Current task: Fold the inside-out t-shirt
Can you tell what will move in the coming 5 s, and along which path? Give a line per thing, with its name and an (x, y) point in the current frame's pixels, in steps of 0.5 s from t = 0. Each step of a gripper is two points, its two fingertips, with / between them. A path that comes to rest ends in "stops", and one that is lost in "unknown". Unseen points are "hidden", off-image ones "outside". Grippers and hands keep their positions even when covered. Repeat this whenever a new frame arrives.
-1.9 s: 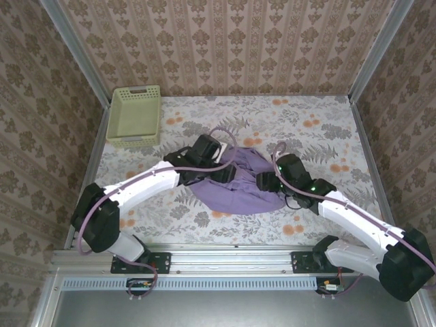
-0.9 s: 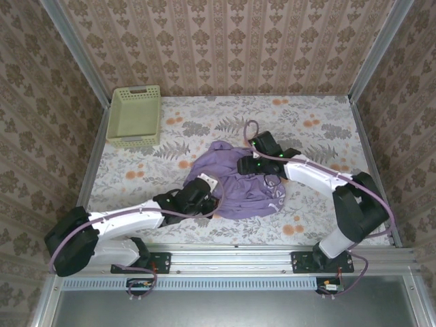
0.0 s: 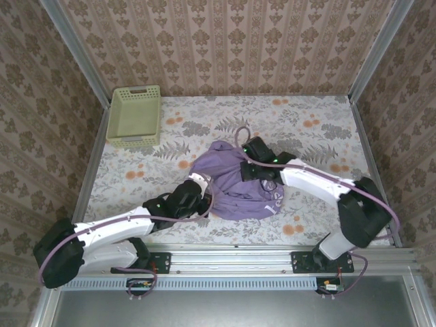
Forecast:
purple t-shirt: (236, 183) (238, 182) (239, 177) (234, 179) (232, 179) (231, 165) (256, 137) (264, 151) (271, 123) (260, 139) (244, 170)
robot's left gripper: (212, 196)/(213, 197) (206, 190)/(206, 190) (186, 145)/(186, 145) (193, 160)/(193, 160) (195, 168)/(195, 168) (192, 158)/(192, 158) (181, 83)/(182, 83) (212, 110)/(212, 110) (219, 53)/(219, 53) (185, 101)/(186, 101) (168, 173)/(183, 170)
robot's right gripper: (246, 170)/(247, 170) (271, 163)/(271, 163) (294, 148)/(295, 148) (268, 167)/(287, 167) (241, 170)/(259, 164) (259, 166)/(259, 165) (333, 104)/(333, 104) (309, 114)/(310, 114) (342, 69)/(342, 69) (271, 125)/(272, 125) (214, 174)/(230, 168)

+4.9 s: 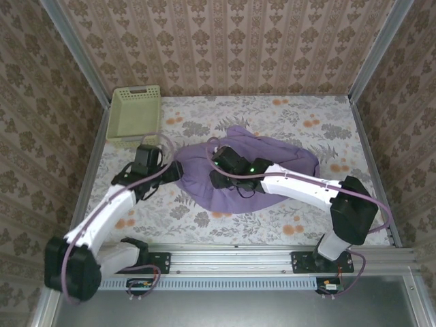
robot's left gripper: (164, 172)/(179, 169) (208, 179)/(223, 182) (218, 184)/(225, 185) (213, 190)/(220, 190) (210, 188)/(219, 189) (223, 187)/(232, 190) (229, 184)/(236, 185) (231, 186)/(232, 186) stops
robot's right gripper: (216, 176)/(228, 172) (247, 174)/(261, 173) (234, 183)/(245, 182) (240, 175)/(241, 174) (247, 168)/(248, 168) (243, 173)/(243, 173) (236, 173)/(237, 173) (250, 164)/(250, 164) (245, 178)/(256, 176) (237, 181)/(244, 178) (236, 181)/(237, 181)

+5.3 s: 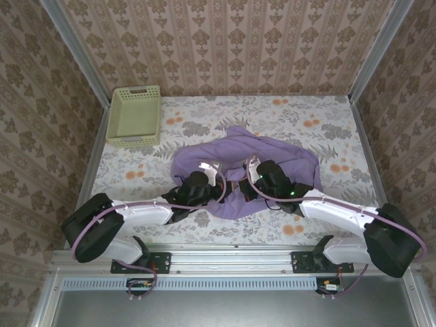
robot's left gripper: (232, 183)/(232, 183) (222, 183)/(231, 186) (226, 188)/(229, 189) (223, 185)/(223, 185) (218, 187)/(232, 192) (230, 193)/(235, 194) (221, 187)/(221, 187) (213, 186)/(213, 186) (213, 187)/(213, 187) (212, 187)/(212, 188) (206, 185)/(207, 185)
robot's right gripper: (240, 182)/(240, 182) (245, 170)/(246, 170) (260, 175)/(261, 175) (273, 181)/(273, 180) (246, 173)/(246, 173) (248, 166)/(258, 165) (241, 185)/(253, 182) (242, 172)/(251, 170) (242, 178)/(251, 176) (251, 177)/(252, 176) (266, 171)/(267, 171)

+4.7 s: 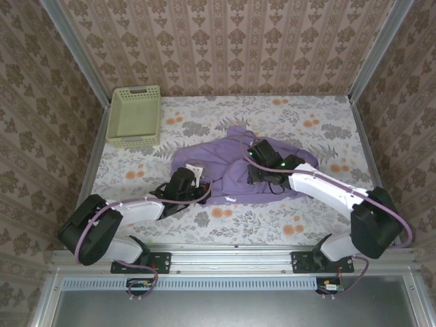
purple t-shirt: (243, 169) (246, 167) (249, 160) (248, 168) stops
robot's left gripper: (210, 188)/(210, 188) (209, 170)/(209, 170) (216, 127)/(217, 128) (184, 169)/(196, 170) (201, 173)/(214, 174) (216, 171)/(224, 170) (222, 173)/(225, 172) (219, 181)/(219, 181) (211, 169)/(225, 170) (218, 166)/(226, 168) (216, 163)/(223, 164)
robot's right gripper: (256, 170)/(257, 170) (277, 167)/(277, 166) (291, 155)/(292, 155) (233, 152)/(234, 151) (228, 144)/(237, 141) (233, 165)/(238, 164) (235, 168)/(236, 167) (235, 160)/(236, 160) (239, 170)/(240, 169) stops

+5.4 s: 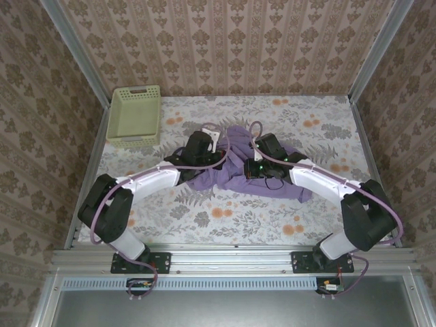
robot's left gripper: (224, 154)/(225, 154) (223, 142)/(223, 142) (223, 143)/(223, 143) (223, 143)/(223, 143) (222, 142)/(222, 142) (221, 145)/(221, 145) (222, 149)/(222, 149) (222, 149)/(222, 149) (222, 149)/(222, 149) (219, 149)/(220, 149) (223, 146)/(223, 146)
robot's right gripper: (246, 170)/(246, 170) (239, 157)/(249, 155) (234, 172)/(243, 169) (231, 169)/(241, 166) (235, 169)/(243, 167) (253, 185)/(262, 184) (241, 172)/(247, 171) (237, 174)/(244, 172) (241, 171)/(241, 171) (250, 182)/(251, 182) (257, 184)/(257, 184)

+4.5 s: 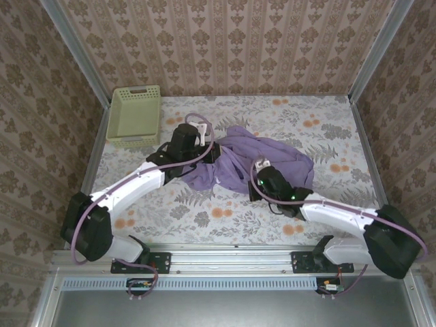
purple t-shirt: (249, 166) (249, 166) (248, 166) (248, 166) (249, 166) (249, 167) (247, 166) (235, 151) (229, 156) (231, 164) (232, 162)
robot's left gripper: (219, 149)/(219, 149) (224, 146)/(224, 146) (220, 153)/(220, 153) (229, 152)/(229, 152) (250, 158)/(254, 159) (191, 149)/(208, 148) (184, 162)/(190, 161) (166, 132)/(166, 132) (226, 170)/(238, 172) (212, 173)/(227, 175) (225, 185)/(241, 192)
robot's right gripper: (250, 182)/(251, 182) (257, 184)/(257, 184) (261, 177)/(262, 177) (264, 185)/(272, 183) (248, 184)/(269, 178) (241, 175)/(264, 172) (249, 184)/(255, 183) (266, 138)/(267, 138) (257, 127)/(272, 128) (257, 174)/(275, 173) (262, 195)/(274, 196)

